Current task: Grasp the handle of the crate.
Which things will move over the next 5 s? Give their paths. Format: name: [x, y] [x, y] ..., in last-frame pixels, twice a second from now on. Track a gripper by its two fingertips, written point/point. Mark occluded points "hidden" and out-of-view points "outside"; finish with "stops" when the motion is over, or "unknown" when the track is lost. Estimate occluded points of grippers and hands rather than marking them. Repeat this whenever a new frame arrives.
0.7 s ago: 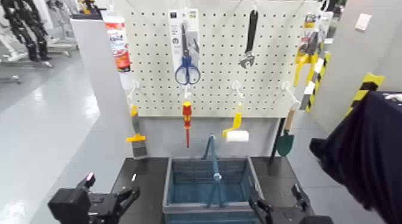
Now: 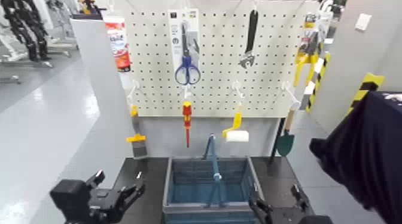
robot's left gripper: [104, 172]/[143, 172] [118, 161]/[150, 158] [148, 159]/[168, 151] [175, 160]/[186, 146] [189, 157]/[195, 140] [198, 160]/[203, 139] [206, 161]/[209, 138] [211, 162]/[214, 138] [219, 158]/[222, 142] [223, 150]/[223, 149] [224, 153]/[224, 152]
robot's right gripper: [255, 190]/[296, 191] [255, 189]/[296, 190] [254, 189]/[295, 190] [253, 189]/[295, 189] [253, 188]/[294, 189] [251, 187]/[292, 188] [249, 186]/[290, 187] [246, 184]/[287, 185] stops

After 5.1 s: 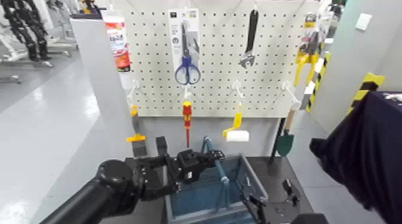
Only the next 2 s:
blue-gray crate with handle: [216, 191] [217, 195] [217, 198] [218, 202] [218, 204]
robot's left gripper: [225, 154]/[225, 153] [228, 159]/[228, 159] [234, 165]/[234, 164] [236, 172]/[236, 171] [238, 174]/[238, 173]

